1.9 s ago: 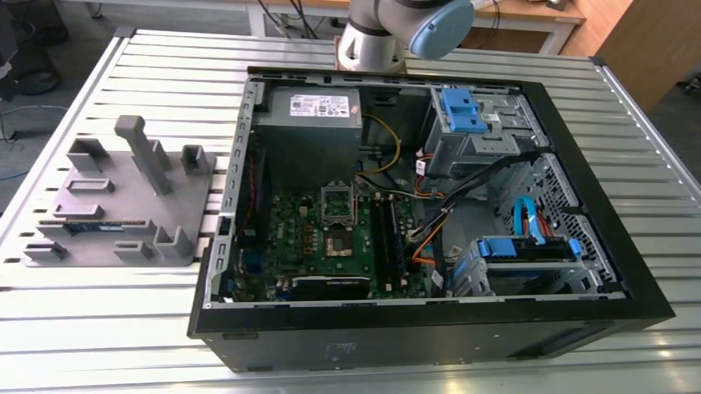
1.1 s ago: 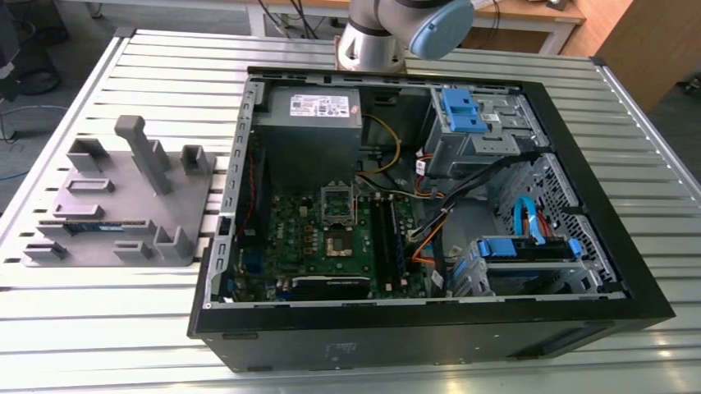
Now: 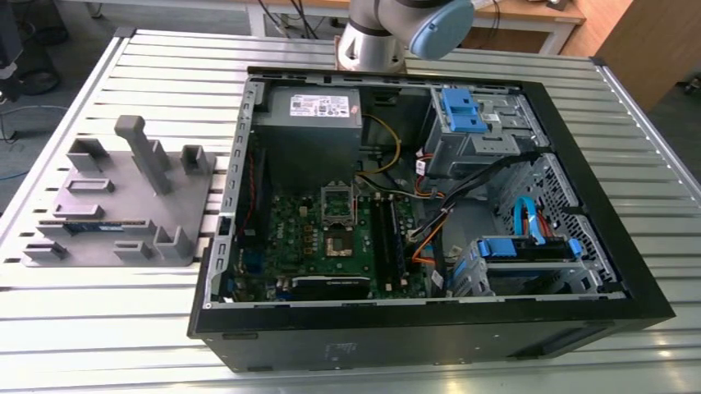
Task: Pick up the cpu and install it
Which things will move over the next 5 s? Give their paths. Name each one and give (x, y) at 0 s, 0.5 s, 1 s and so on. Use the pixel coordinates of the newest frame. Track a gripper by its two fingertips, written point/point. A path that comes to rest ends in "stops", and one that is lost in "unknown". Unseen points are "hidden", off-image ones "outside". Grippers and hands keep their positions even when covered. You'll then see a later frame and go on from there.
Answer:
gripper: (20, 109)/outside (23, 110)/outside (26, 110)/outside (29, 110)/outside (30, 110)/outside (31, 110)/outside stops

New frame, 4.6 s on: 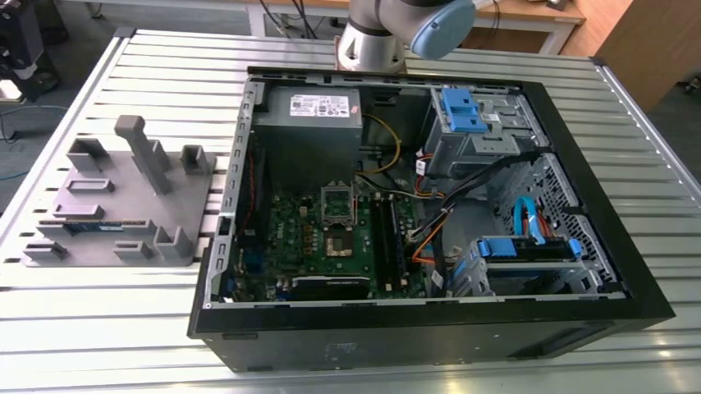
square silver CPU chip: (5, 91) (6, 89) (7, 88) (9, 88) (11, 88) (15, 88) (21, 88) (26, 89) (33, 89) (39, 89) (45, 89)
gripper: (37, 108)/(0, 109) (35, 106)/outside (35, 106)/outside (38, 106)/(1, 106) (42, 106)/(5, 106) (47, 106)/(9, 106) (52, 106)/(15, 106) (58, 106)/(21, 106) (64, 106)/(27, 106) (69, 106)/(32, 106) (74, 106)/(38, 106)

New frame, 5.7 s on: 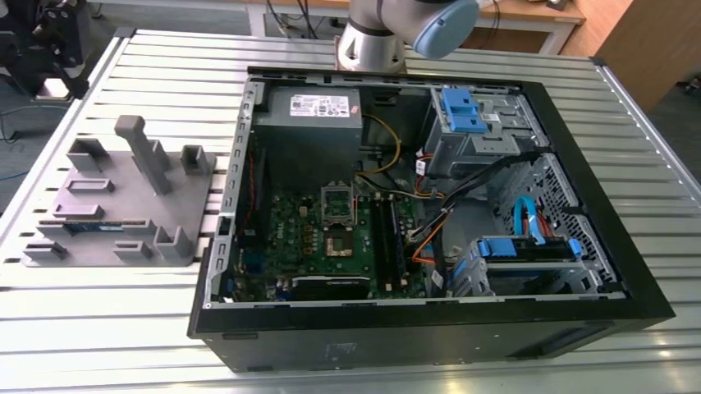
square silver CPU chip: (54, 90) (59, 90) (65, 90) (70, 90) (75, 90) (80, 91) (85, 91) (90, 91) (95, 91) (100, 91) (105, 92)
gripper: (82, 106)/(45, 106) (87, 106)/(51, 106) (92, 106)/(56, 106) (97, 106)/(60, 106) (102, 106)/(65, 106) (107, 106)/(70, 106) (111, 106)/(75, 106) (116, 106)/(80, 106) (121, 106)/(84, 106) (125, 106)/(89, 106) (130, 106)/(94, 106)

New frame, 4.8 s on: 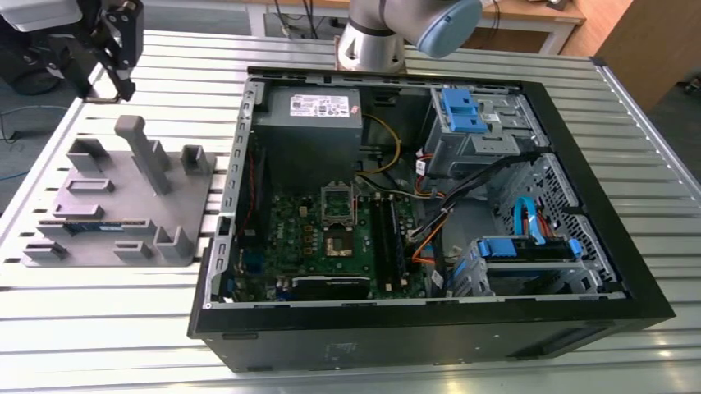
square silver CPU chip: (103, 92) (108, 92) (112, 92) (117, 92) (123, 92) (127, 92) (133, 92) (138, 93) (143, 93) (149, 93) (154, 93)
gripper: (128, 106)/(92, 106) (133, 106)/(97, 106) (138, 106)/(102, 106) (143, 106)/(107, 106) (147, 106)/(111, 106) (152, 106)/(117, 106) (157, 106)/(122, 106) (162, 106)/(127, 106) (168, 106)/(132, 106) (173, 106)/(137, 106) (178, 106)/(143, 106)

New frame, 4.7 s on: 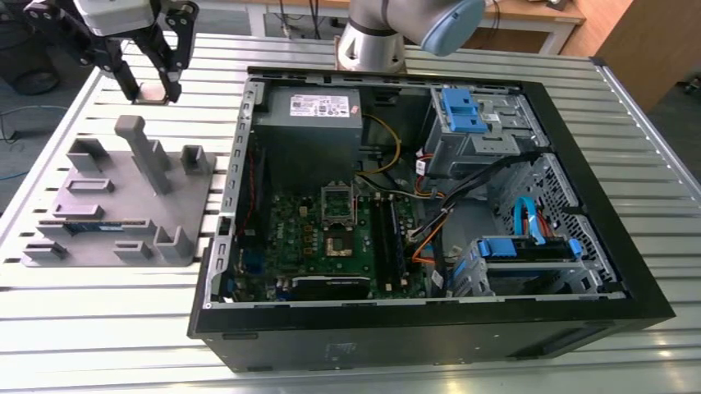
square silver CPU chip: (151, 93) (157, 93) (162, 93) (168, 94) (173, 94) (179, 94) (184, 94) (189, 94) (195, 94) (201, 94) (207, 94)
gripper: (175, 106)/(139, 106) (180, 106)/(145, 106) (186, 106)/(150, 106) (191, 106)/(156, 106) (196, 106)/(161, 106) (202, 106)/(166, 106) (206, 106)/(171, 106) (212, 106)/(177, 106) (217, 106)/(183, 106) (223, 106)/(188, 106) (230, 106)/(196, 106)

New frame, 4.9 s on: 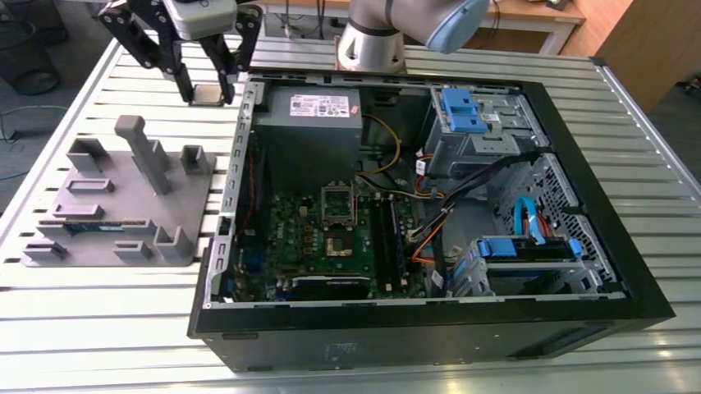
square silver CPU chip: (206, 94) (212, 95) (218, 95) (223, 95) (229, 95) (234, 95) (240, 95) (246, 96) (252, 96) (258, 97) (262, 97)
gripper: (229, 106)/(194, 106) (235, 106)/(200, 106) (240, 106)/(205, 106) (245, 106)/(210, 106) (250, 106)/(216, 106) (256, 106)/(222, 106) (261, 106)/(227, 106) (267, 106)/(233, 106) (273, 106)/(239, 106) (279, 106)/(245, 106) (285, 106)/(251, 106)

